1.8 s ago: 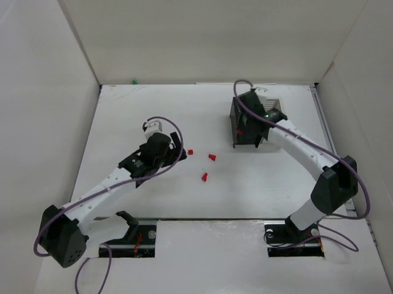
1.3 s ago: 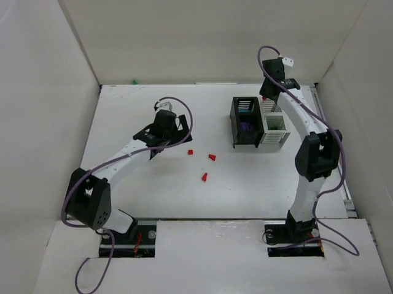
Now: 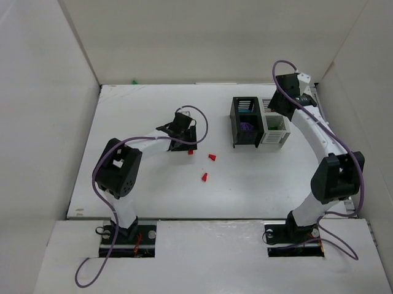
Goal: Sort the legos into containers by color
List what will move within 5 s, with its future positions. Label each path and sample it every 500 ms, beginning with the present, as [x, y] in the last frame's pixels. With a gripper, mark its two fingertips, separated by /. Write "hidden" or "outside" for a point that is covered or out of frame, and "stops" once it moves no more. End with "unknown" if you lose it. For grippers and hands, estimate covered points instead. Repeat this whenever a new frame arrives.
robot's left gripper: [183, 148]/[194, 148] [188, 152]/[195, 152] [190, 151]/[193, 151] [215, 111]/[219, 111] [254, 88]/[257, 89] [274, 95]/[277, 96] [266, 93]/[281, 99] [205, 105]/[226, 110] [164, 164]/[184, 158] [162, 169]/[182, 161] [161, 169]/[181, 161]
robot's right gripper: [276, 106]/[288, 111] [276, 112]/[288, 117] [281, 117]/[294, 123] [291, 122]/[303, 131] [297, 126]/[307, 136] [297, 127]/[307, 137] [294, 128]/[305, 138] [246, 140]/[258, 140] [208, 160]/[217, 154] [208, 156]/[216, 151] [210, 156]/[213, 154]

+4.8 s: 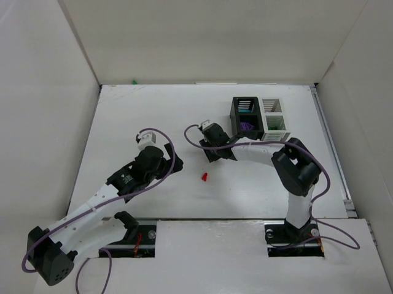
red wedge lego: [204, 177] [204, 177] [204, 177] [204, 177] [204, 177] [204, 177] [204, 177] hidden hidden [273, 107] hidden
robot's left gripper: [162, 169]/[182, 161] [161, 169]/[181, 162] [173, 169]/[193, 166] [190, 168]/[208, 169] [197, 172]/[212, 176] [204, 172]/[210, 173] [203, 173]/[207, 174] [211, 162]/[212, 163] [264, 83]/[266, 84] [272, 97]/[274, 98] [266, 90]/[280, 94]
robot's right gripper: [209, 156]/[215, 153] [211, 154]/[213, 153] [240, 113]/[242, 113] [269, 100]/[272, 101] [269, 97]/[282, 101] [271, 112]/[283, 117] [274, 111]/[286, 116] [282, 115]/[294, 122] [299, 124]/[309, 135] stops

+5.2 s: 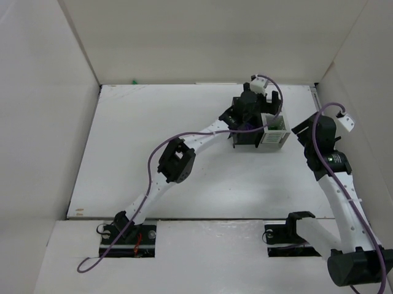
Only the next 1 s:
robot's left gripper: [261, 94]/[280, 100] [180, 102]/[203, 99] [150, 181]/[170, 171]
robot's right gripper: [300, 125]/[311, 137] [274, 130]/[291, 140] [237, 161]/[256, 166]

